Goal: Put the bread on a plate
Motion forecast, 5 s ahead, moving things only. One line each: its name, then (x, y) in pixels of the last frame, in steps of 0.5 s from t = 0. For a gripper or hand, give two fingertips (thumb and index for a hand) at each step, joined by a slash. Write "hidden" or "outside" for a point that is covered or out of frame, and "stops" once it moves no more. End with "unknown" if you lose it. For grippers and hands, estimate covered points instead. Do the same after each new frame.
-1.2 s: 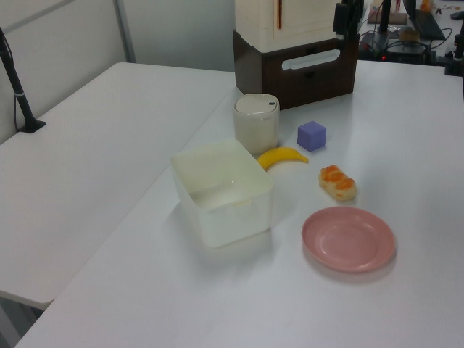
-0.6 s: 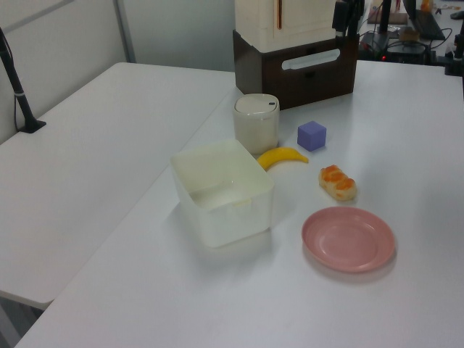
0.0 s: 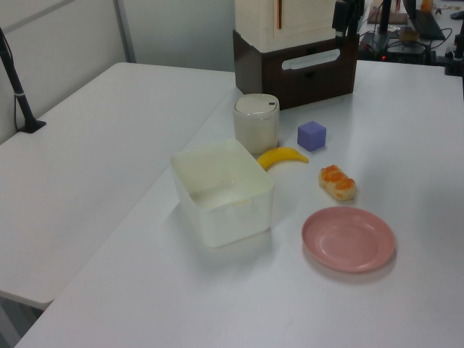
toy bread with orange topping: (338, 183) (338, 183) (348, 167) (360, 148) stops
small cream lidded bin: (257, 124) (257, 124) (254, 124) (252, 125) (238, 129) stops
small white paper ball: hidden (376, 190) (378, 190) (381, 191) (381, 191) (357, 185) (347, 182) stops
human hand: outside (368, 172)/(363, 159) (323, 152)/(321, 135) (269, 128)/(271, 107) (353, 171)/(359, 152) (361, 190)/(355, 175) outside outside outside outside outside
gripper: (351, 37)/(339, 46) (352, 37)/(340, 46) (352, 37)/(340, 47) (352, 37)/(340, 47) (352, 37)/(340, 47) (352, 37)/(340, 47) (352, 37)/(340, 47) (353, 41)/(341, 51) (350, 56)/(352, 67) (336, 84)/(355, 95) (333, 122)/(357, 135)

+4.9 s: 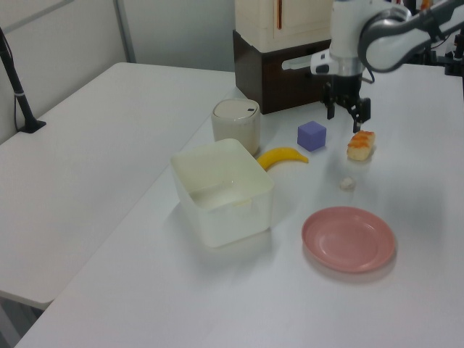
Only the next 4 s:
toy bread with orange topping: (361, 146) (361, 146) (359, 145) (351, 151) (344, 188) (353, 232) (361, 236) stops
gripper: (332, 117)/(355, 130) (339, 130)/(365, 142) (348, 141)/(371, 149) (347, 135)/(366, 142) (339, 177)/(358, 190) (337, 205)/(363, 225) (334, 142)/(352, 165) (347, 63)/(341, 79) (353, 48)/(339, 60)

